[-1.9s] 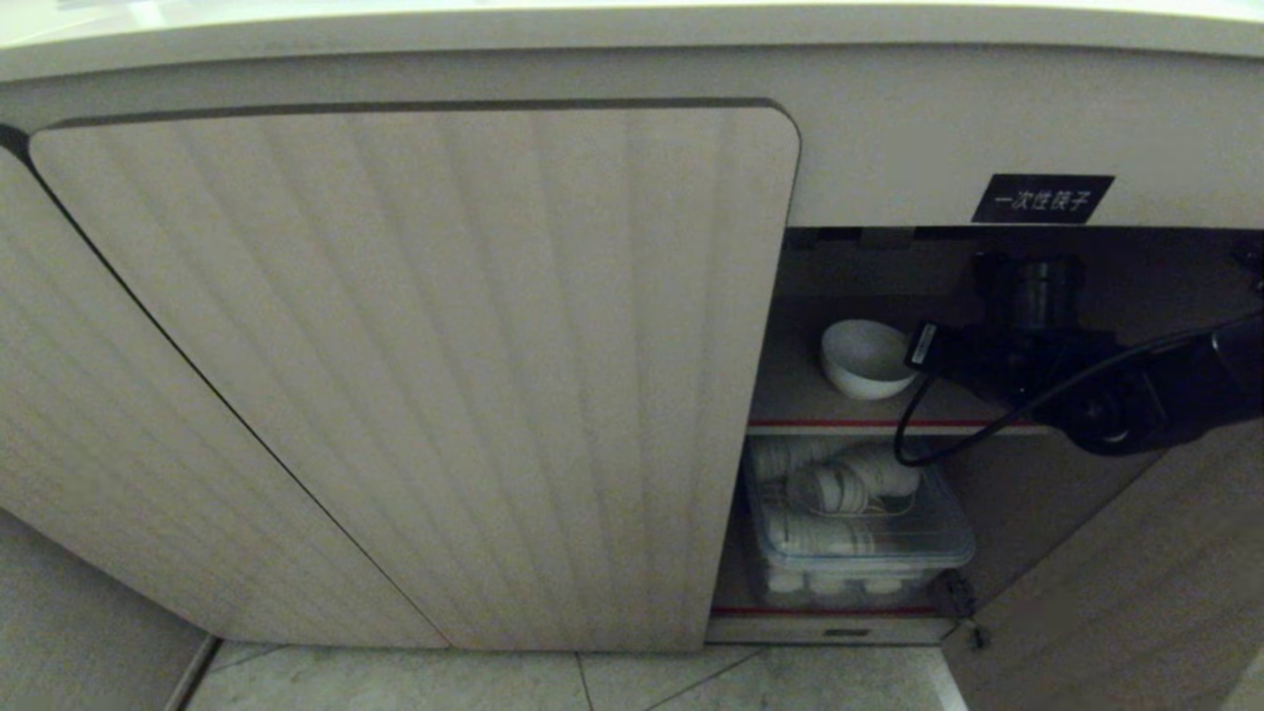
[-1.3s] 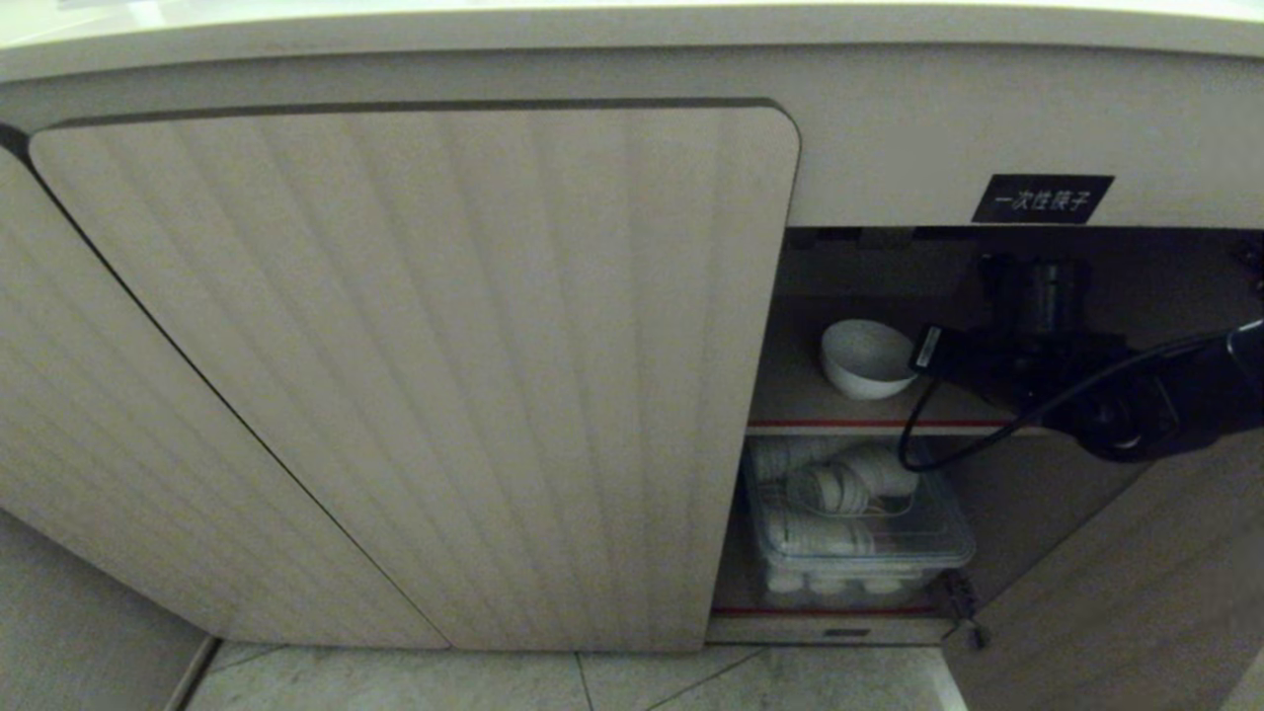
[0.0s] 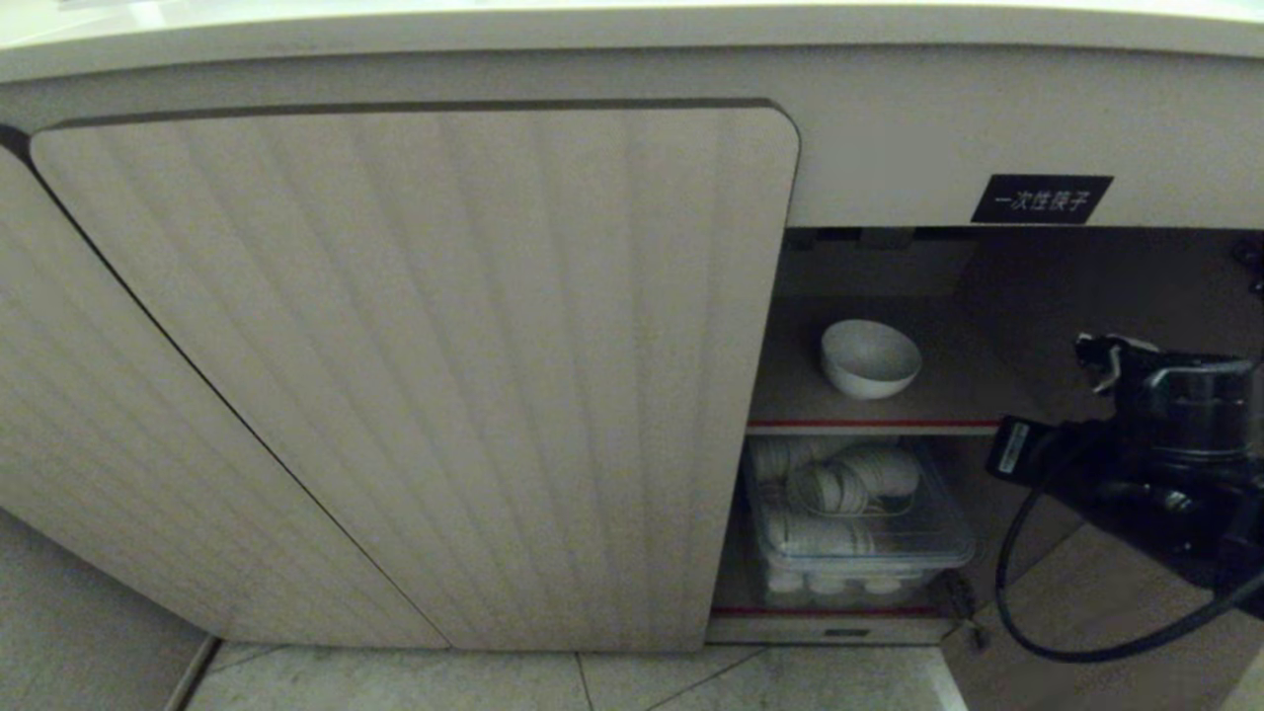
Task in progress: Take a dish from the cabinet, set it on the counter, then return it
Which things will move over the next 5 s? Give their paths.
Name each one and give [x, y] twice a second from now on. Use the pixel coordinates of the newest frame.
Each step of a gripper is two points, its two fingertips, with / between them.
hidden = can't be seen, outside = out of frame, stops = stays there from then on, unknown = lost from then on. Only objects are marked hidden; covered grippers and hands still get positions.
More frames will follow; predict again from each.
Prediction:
robot's right gripper: [1004, 435]/[1007, 436] [1070, 455]/[1074, 456] [1166, 527]/[1171, 527] [1219, 615]/[1225, 616] outside outside outside outside stops

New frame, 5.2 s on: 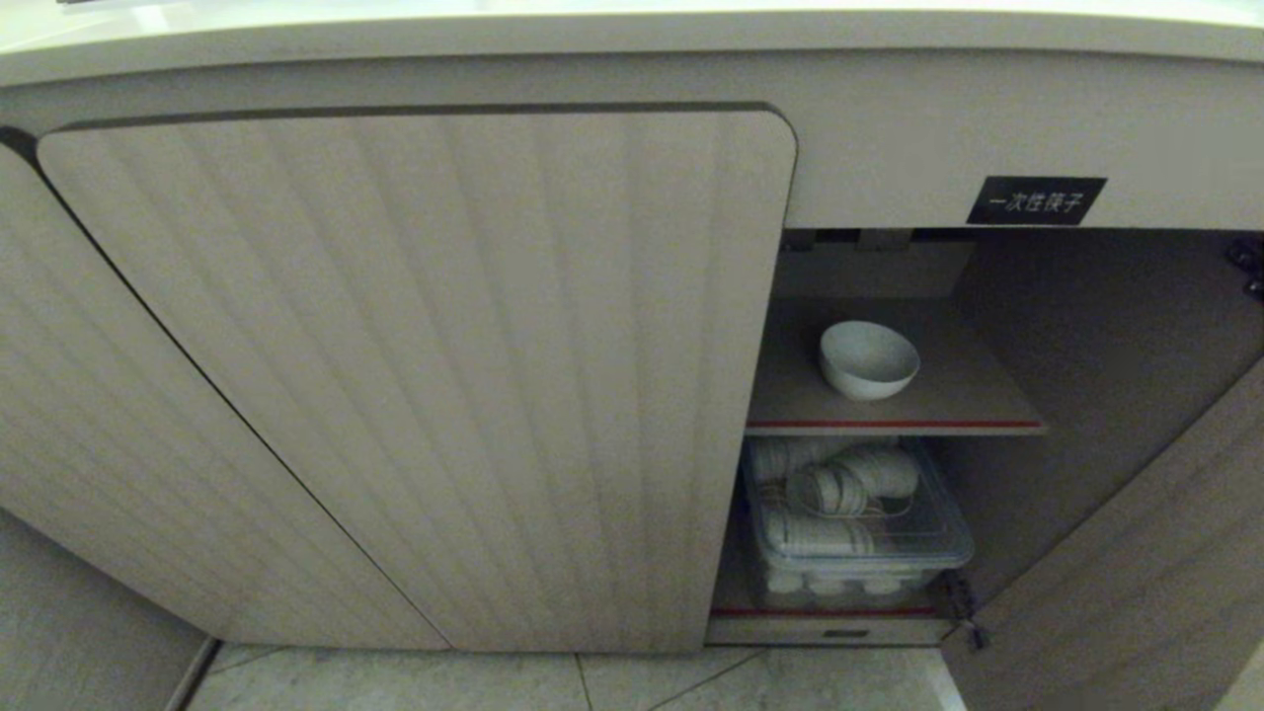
ribbed beige cabinet door: [1169, 577] [1169, 577] [1169, 577] [1169, 577] [1162, 562] [1148, 518] [1134, 460] [1122, 433] stops

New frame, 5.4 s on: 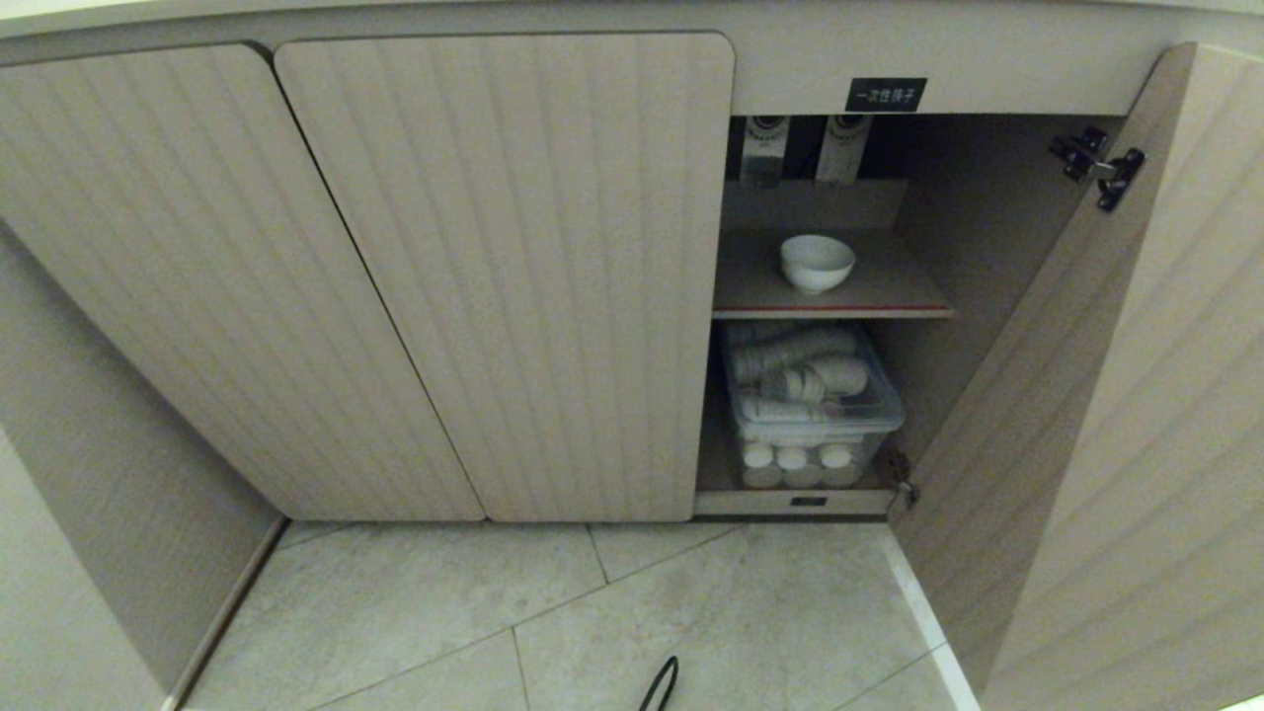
ribbed beige cabinet door: [1122, 433] [1122, 433] [1122, 433] [1119, 430] [1103, 413] [1085, 396] [1075, 390] stops

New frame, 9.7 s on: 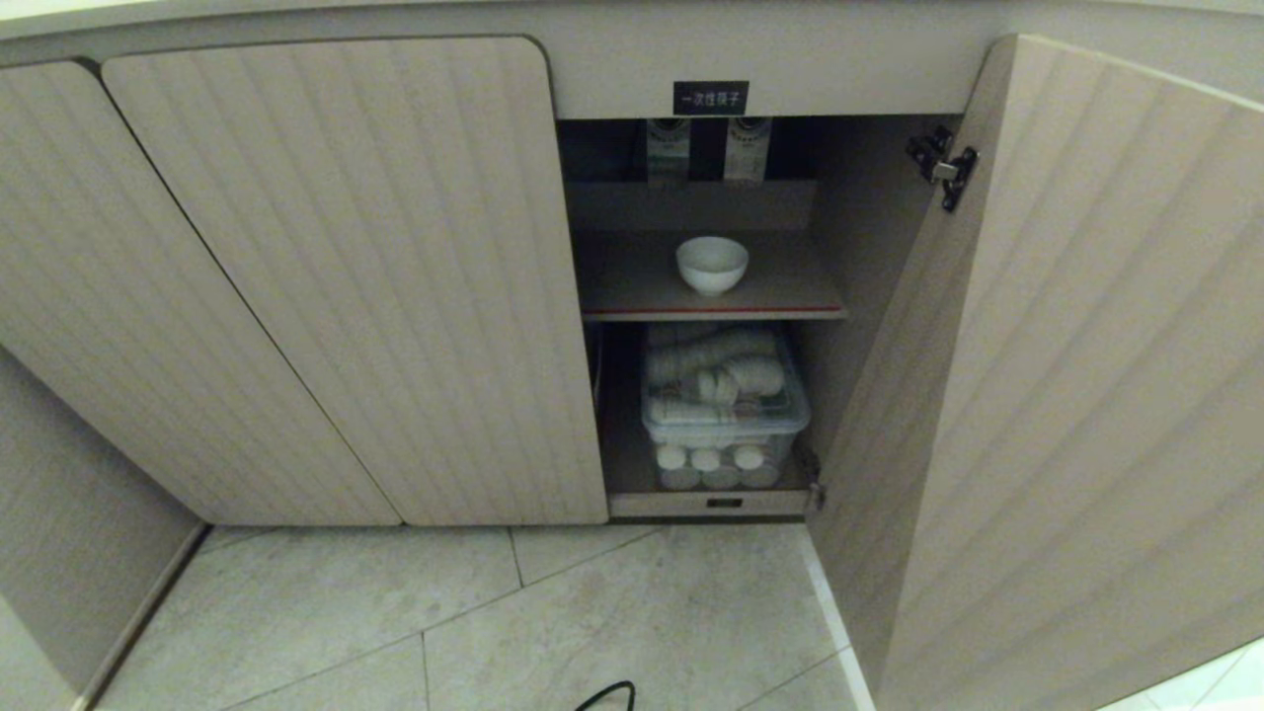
ribbed beige cabinet door: [1070, 387] [1069, 387] [1066, 386] [1062, 384] [1057, 380] [1053, 376] [1049, 374] [1041, 370] [1026, 367] [1010, 364] [993, 361]
robot's right gripper: outside outside outside outside [1238, 370]/[1241, 371] [1199, 369]/[1202, 369] [1170, 370]/[1173, 370] [1136, 346]/[1138, 346] [1086, 327]/[1089, 327] [1041, 314]/[1044, 314] [1002, 304]/[1005, 304]

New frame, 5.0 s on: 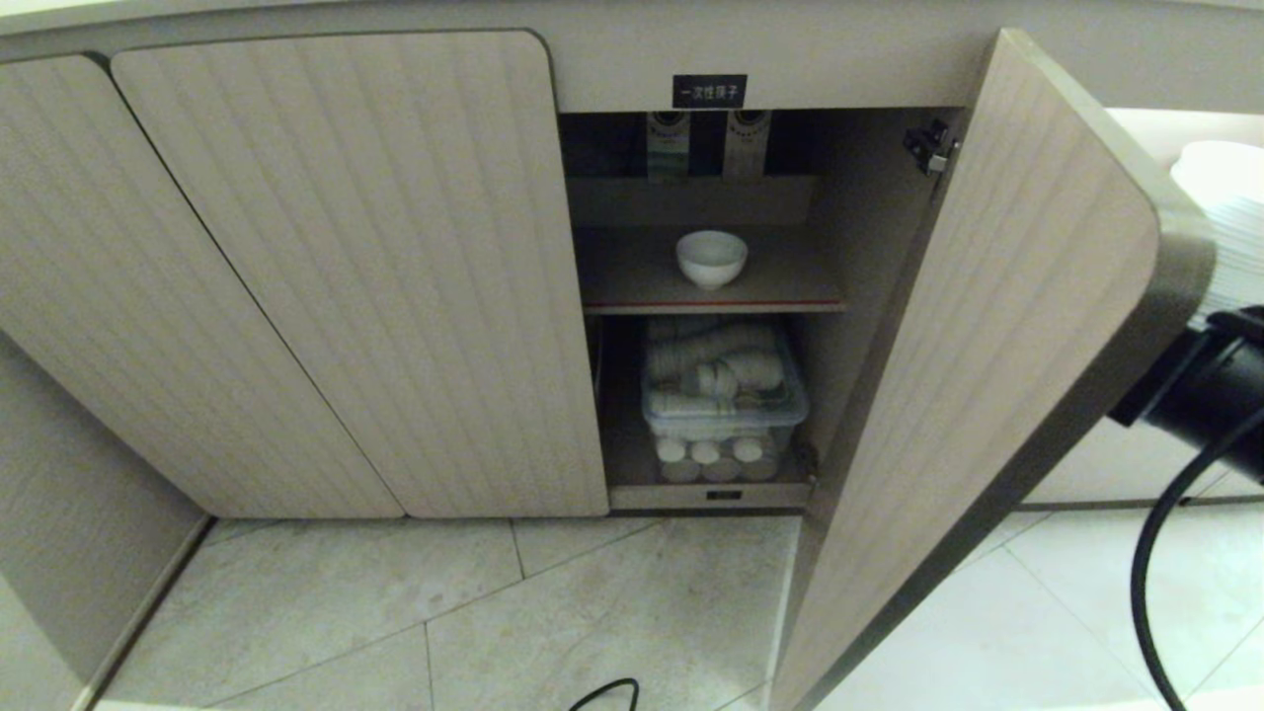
ribbed beige cabinet door: [993, 361] [914, 350] [840, 333] [801, 312] [762, 290] [759, 270] [758, 256] stops
robot's right gripper: [1002, 304]/[1005, 304] [949, 296]/[952, 296] [866, 301]/[869, 301] [820, 263]/[823, 263] [778, 243]/[781, 243] [749, 230]/[752, 230] [737, 225]/[740, 226] [730, 237]/[733, 237] [744, 246]/[747, 246] [769, 250]/[773, 250] [847, 231]/[851, 231]

